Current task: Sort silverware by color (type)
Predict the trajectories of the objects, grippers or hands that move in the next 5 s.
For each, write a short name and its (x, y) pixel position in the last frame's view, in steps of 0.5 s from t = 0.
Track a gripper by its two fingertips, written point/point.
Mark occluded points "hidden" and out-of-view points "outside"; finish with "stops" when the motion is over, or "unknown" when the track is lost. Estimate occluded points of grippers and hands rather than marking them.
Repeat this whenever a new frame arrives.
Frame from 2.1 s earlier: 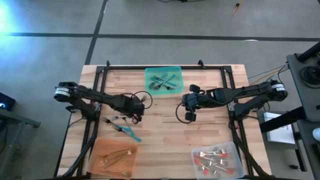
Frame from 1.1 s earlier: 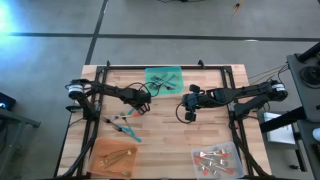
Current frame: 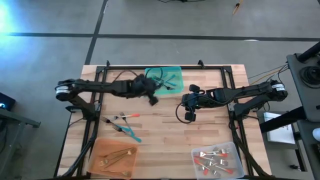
teal-handled fork: (150, 89) (157, 82) (160, 83) stops
robot's left gripper: (155, 88)/(155, 88) (163, 73)/(163, 73) (159, 80)/(159, 81) (157, 86)/(157, 87) (145, 114)/(146, 115) (131, 122)/(133, 127) (127, 116)/(129, 122) (125, 115)/(126, 122) (128, 113)/(129, 119) stops

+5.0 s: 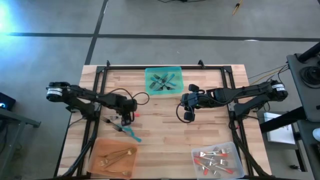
red-handled fork: (126, 116) (126, 116) (128, 117) (136, 113) (141, 111) (141, 111) (141, 111) (145, 113) (155, 117) (165, 120) (164, 106)
robot's left gripper: (128, 114)/(129, 119) (130, 118)/(130, 119) (134, 114)/(135, 115) (143, 110)/(143, 110) (139, 113)/(139, 113) (137, 107)/(138, 111) (137, 108)/(138, 112) (138, 112)/(138, 113) (148, 114)/(148, 114) (168, 119)/(168, 119) (162, 108)/(162, 108)
robot's right gripper: (180, 105)/(180, 102) (180, 104)/(180, 102) (180, 104)/(180, 101) (180, 104)/(180, 101) (180, 104)/(180, 101) (180, 104)/(180, 101) (180, 105)/(180, 102) (180, 104)/(180, 101) (180, 104)/(180, 101) (179, 104)/(179, 101) (172, 100)/(173, 97)

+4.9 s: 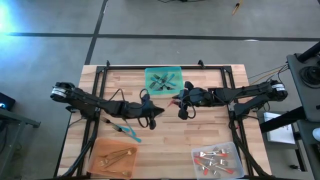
red-handled fork: (166, 107) (153, 101) (153, 98) (153, 95) (155, 96) (157, 96) (170, 101) (194, 130) (208, 155) (211, 162) (214, 161)
robot's left gripper: (165, 110)/(165, 110) (153, 104)/(153, 104) (154, 101)/(154, 101) (154, 98)/(154, 98) (155, 99)/(155, 99) (155, 98)/(155, 98) (155, 99)/(155, 100) (154, 101)/(155, 102) (157, 107)/(158, 108) (157, 113)/(157, 114) (156, 122)/(156, 124)
robot's right gripper: (171, 101)/(172, 98) (171, 91)/(172, 89) (158, 97)/(160, 92) (154, 95)/(157, 91) (153, 94)/(156, 90) (154, 92)/(154, 92) (171, 94)/(171, 94) (186, 135)/(186, 135) (214, 159)/(214, 159) (217, 158)/(217, 157) (212, 157)/(212, 155)

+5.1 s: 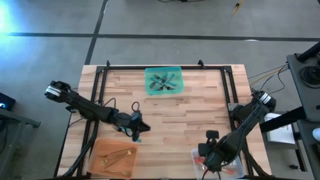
teal-handled fork: (128, 124) (128, 124) (128, 124) (128, 124) (128, 124) (128, 124) (128, 123) (129, 123) (132, 118) (148, 99) (154, 92)
robot's left gripper: (152, 128)/(152, 129) (125, 121)/(125, 122) (125, 122)/(125, 123) (131, 123)/(131, 125) (128, 123)/(128, 125) (129, 123)/(127, 127) (128, 123)/(127, 127) (127, 126)/(127, 126) (134, 116)/(134, 116) (150, 95)/(150, 95) (162, 83)/(162, 83)
robot's right gripper: (208, 154)/(208, 152) (196, 136)/(196, 133) (194, 133)/(194, 130) (191, 135)/(191, 133) (188, 129)/(188, 127) (188, 129)/(188, 127) (187, 130)/(188, 128) (187, 130)/(187, 128) stops

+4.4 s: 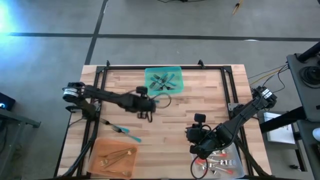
teal-handled fork: (146, 100) (152, 93) (158, 87) (162, 83) stops
teal-handled fork: (126, 134) (126, 134) (126, 134) (126, 134) (126, 134) (126, 134) (126, 134) (126, 134) (126, 134) (129, 132) (133, 130)
robot's left gripper: (146, 100)/(146, 100) (161, 83)/(161, 83) (163, 85)/(163, 85) (164, 86)/(164, 87) (162, 88)/(162, 91) (134, 114)/(135, 118) (123, 128)/(123, 132) (123, 131)/(123, 135) (126, 130)/(125, 134) (126, 132)/(126, 133) (130, 131)/(130, 131)

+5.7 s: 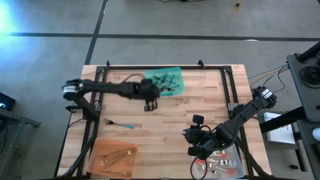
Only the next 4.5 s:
teal-handled fork: (158, 94) (166, 87) stops
teal-handled fork: (118, 124) (118, 124) (118, 124) (118, 124) (118, 124) (118, 124) (118, 124) (123, 119) (141, 104) (162, 82)
robot's left gripper: (154, 97)/(154, 97) (160, 87)/(160, 87) (161, 86)/(161, 87) (153, 92)/(153, 95) (129, 119)/(129, 122) (119, 122)/(120, 125) (118, 122)/(119, 125) (122, 122)/(122, 122) (142, 105)/(142, 105) (160, 84)/(160, 84)

